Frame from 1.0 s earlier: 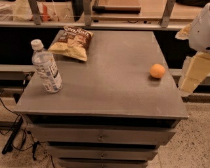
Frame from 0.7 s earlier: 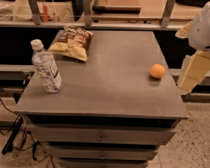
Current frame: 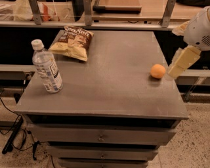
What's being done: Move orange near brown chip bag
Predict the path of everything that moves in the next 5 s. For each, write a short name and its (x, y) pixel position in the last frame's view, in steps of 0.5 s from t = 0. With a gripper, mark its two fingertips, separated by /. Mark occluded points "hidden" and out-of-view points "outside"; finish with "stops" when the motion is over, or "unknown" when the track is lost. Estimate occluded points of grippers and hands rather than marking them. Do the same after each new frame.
orange: (157, 71) (157, 71) (157, 71) (157, 71) (157, 71) (157, 71) (156, 71) (155, 68) (153, 61) (151, 61) (144, 56)
robot gripper: (168, 78)/(173, 32) (160, 76)/(169, 36) (156, 78)/(168, 41) (157, 81)/(168, 47) (158, 84)/(170, 51) (157, 82)/(165, 57) (155, 80)/(160, 63) (153, 76)/(156, 64) (151, 69)/(155, 56) (150, 69)/(153, 57) (143, 63)/(146, 52)

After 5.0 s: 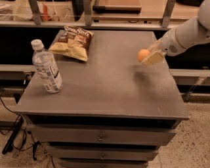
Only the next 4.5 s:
orange: (144, 56) (127, 44) (114, 40) (103, 40) (96, 43) (93, 43) (93, 43) (94, 42) (94, 40) (95, 40)
robot gripper: (143, 63)/(146, 52) (127, 52)/(129, 40) (114, 47)/(116, 36) (104, 47)/(106, 37) (96, 49)/(98, 39) (94, 49)/(96, 39) (93, 49)/(95, 39) (92, 51)/(96, 36) (92, 55)/(98, 30) (93, 53)/(100, 27)

